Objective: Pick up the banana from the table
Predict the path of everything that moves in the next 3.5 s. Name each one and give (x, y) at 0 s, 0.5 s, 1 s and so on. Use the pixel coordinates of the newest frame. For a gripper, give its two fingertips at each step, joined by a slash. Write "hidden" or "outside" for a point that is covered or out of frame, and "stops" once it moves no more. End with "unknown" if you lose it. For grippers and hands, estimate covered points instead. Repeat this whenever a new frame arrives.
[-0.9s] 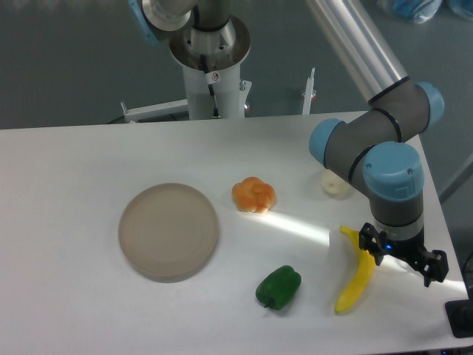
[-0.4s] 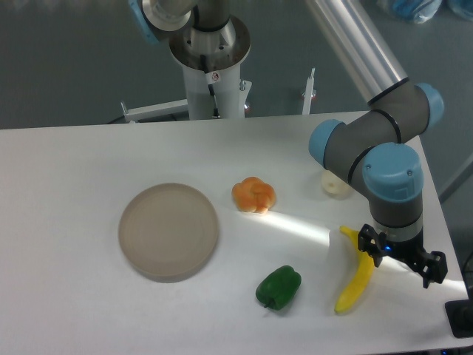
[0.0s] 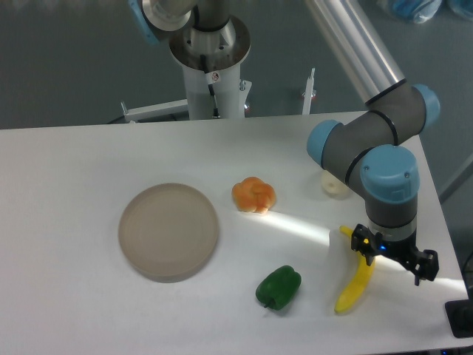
yellow banana: (358, 271) (358, 271) (358, 271) (358, 271) (357, 272) (359, 273) (363, 265) (361, 260)
gripper: (418, 281)/(373, 263) (397, 282)/(353, 270) (387, 272)/(346, 260) (379, 271)/(340, 259) (371, 272)/(352, 266) (371, 271)/(357, 267) (390, 270)/(375, 265) (363, 252)/(348, 247)

